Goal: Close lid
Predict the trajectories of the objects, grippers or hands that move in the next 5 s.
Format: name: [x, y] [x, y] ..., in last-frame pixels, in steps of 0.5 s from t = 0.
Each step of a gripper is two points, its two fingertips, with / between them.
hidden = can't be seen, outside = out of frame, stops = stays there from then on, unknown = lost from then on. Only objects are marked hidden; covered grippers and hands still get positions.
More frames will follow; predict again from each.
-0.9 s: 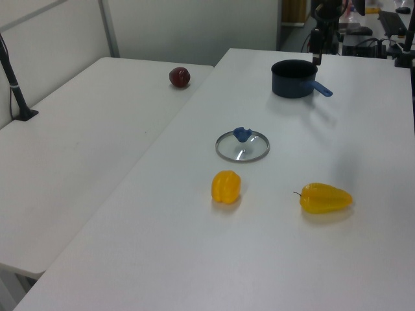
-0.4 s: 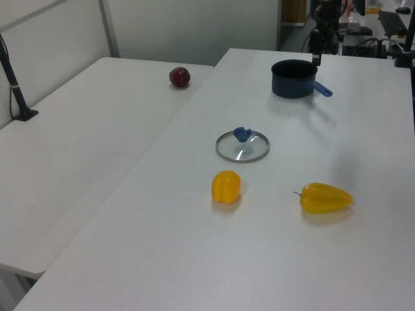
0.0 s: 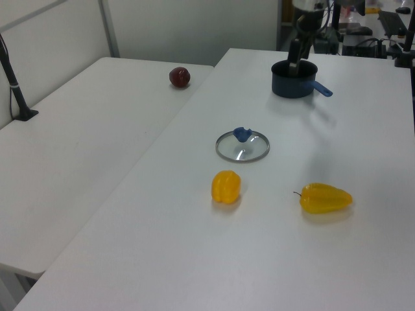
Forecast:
glass lid with blue knob: [243, 144] [243, 144] [243, 144] [243, 144] [243, 144] [243, 144] [248, 130] [268, 81] [282, 65] [292, 61] [294, 64]
gripper: [304, 63]/[293, 78] [271, 90]/[260, 104] [256, 111]/[246, 126] [248, 129]/[239, 144] [245, 131]/[237, 143] [245, 135]/[238, 146] [249, 124]/[242, 133] [269, 70]/[260, 78] [289, 52]/[281, 59] [297, 52]/[288, 58] [299, 58]/[290, 65]

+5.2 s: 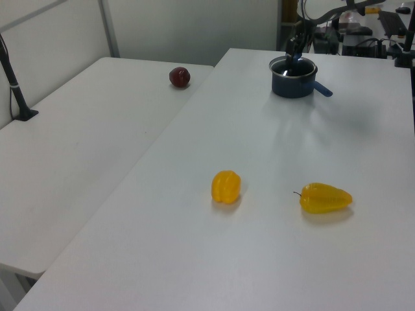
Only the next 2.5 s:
gripper: [296, 59]/[288, 65] [297, 59]/[289, 65] [300, 57]/[287, 66] [298, 43]/[286, 55] [288, 47]/[280, 60] unknown

